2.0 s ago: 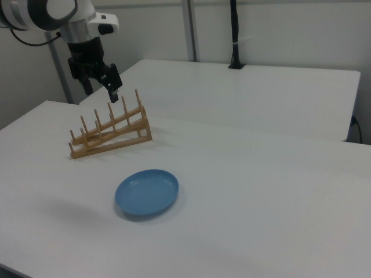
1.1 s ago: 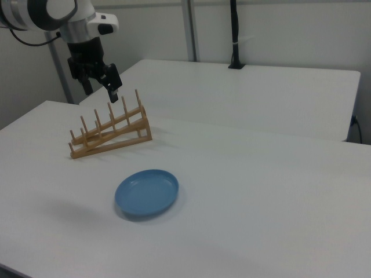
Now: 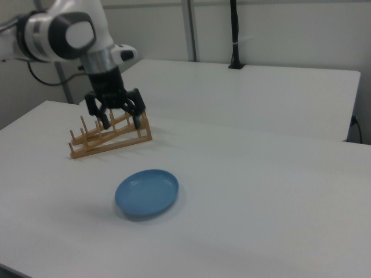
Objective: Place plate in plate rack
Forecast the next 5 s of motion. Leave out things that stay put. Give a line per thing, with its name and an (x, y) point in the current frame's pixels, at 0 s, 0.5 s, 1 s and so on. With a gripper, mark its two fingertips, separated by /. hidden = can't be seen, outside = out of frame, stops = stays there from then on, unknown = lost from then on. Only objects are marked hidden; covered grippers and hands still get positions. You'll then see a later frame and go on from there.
blue plate: (147, 193) (147, 193) (147, 193) (147, 193) (148, 188) (151, 174) (151, 156) (128, 111) (110, 79) (100, 76) (95, 77)
gripper: (138, 128)/(110, 128) (167, 161)/(139, 159) (184, 185)/(159, 182) (188, 202)/(166, 196) (177, 202)/(171, 199) (174, 197)/(173, 196) (178, 161)/(177, 160) (159, 97)/(158, 97) (130, 68)/(129, 68) (111, 58)/(110, 58) (99, 71)/(98, 71)

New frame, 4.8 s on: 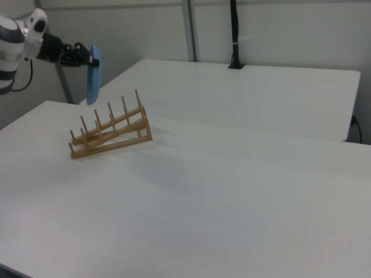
blue plate: (94, 75) (96, 81) (98, 88) (99, 86) (100, 84) (101, 87) (102, 90) (103, 97) (104, 105) (105, 112) (105, 112)
gripper: (99, 64)/(98, 64) (102, 77)/(101, 77) (101, 80)/(101, 80) (103, 82)/(103, 83) (103, 78)/(103, 79) (104, 76)/(104, 77) (106, 81)/(105, 81) (105, 90)/(105, 90) (106, 97)/(106, 97) (110, 98)/(106, 101) (106, 90)/(96, 93)

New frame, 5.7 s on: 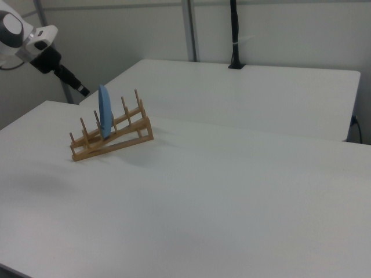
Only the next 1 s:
gripper: (88, 94)/(80, 87) (91, 103)/(89, 87) (109, 100)/(96, 87)

